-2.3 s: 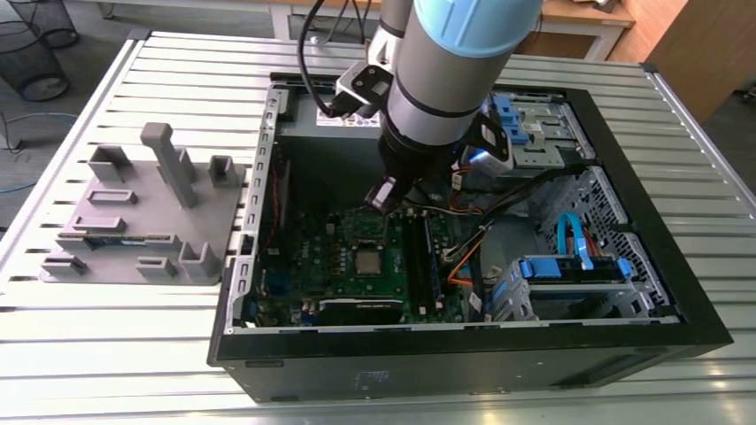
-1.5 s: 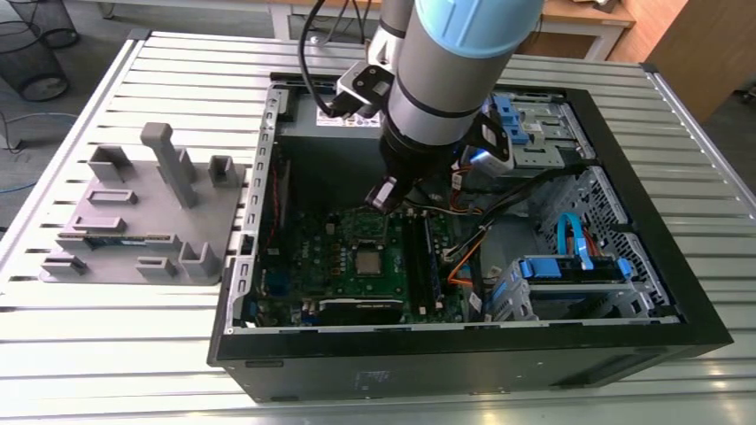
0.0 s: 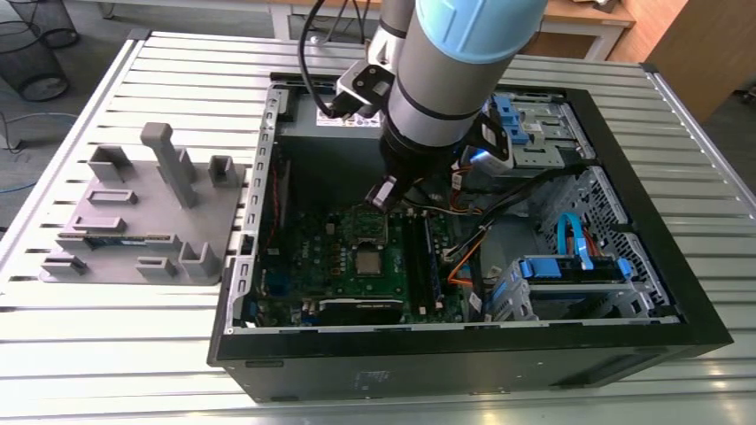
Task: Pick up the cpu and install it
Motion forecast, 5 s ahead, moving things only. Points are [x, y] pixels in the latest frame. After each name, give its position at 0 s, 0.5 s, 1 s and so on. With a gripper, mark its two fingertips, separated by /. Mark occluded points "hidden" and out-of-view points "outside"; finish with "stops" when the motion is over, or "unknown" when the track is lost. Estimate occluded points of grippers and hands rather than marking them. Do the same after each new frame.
metal CPU socket load plate: [369, 223] [369, 224] [369, 224] [369, 225] [369, 225] [369, 226] [369, 228] [369, 236] [369, 246] [369, 255] [369, 263]
gripper: [396, 201]/[395, 202] [395, 202]/[395, 202] [395, 202]/[395, 202] [394, 203]/[394, 204] [394, 205]/[394, 206] [394, 208]/[394, 208] [394, 211]/[393, 211] [394, 214]/[393, 215] [393, 218]/[393, 218] [393, 222]/[393, 222] [393, 225]/[393, 226]

